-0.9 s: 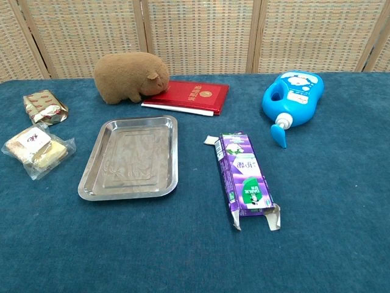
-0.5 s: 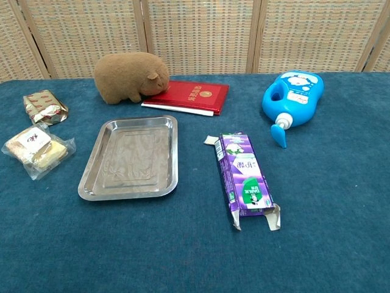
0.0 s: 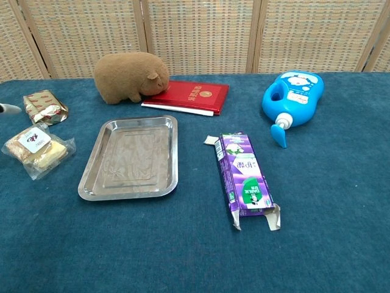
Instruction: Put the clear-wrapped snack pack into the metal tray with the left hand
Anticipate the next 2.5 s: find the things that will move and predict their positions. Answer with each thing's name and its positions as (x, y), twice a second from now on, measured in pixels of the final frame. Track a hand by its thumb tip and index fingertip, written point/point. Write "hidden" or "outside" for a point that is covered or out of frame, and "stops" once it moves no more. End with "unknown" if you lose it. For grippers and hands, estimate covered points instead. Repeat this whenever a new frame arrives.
clear-wrapped snack pack: (38, 150) (38, 147) (42, 113) (118, 114) (127, 146) (129, 151)
left robot hand: (0, 162)/(20, 110) (43, 165)/(57, 131) (43, 129)/(55, 92) (118, 134)/(135, 94) (127, 157)/(150, 115) (72, 112)/(85, 43)

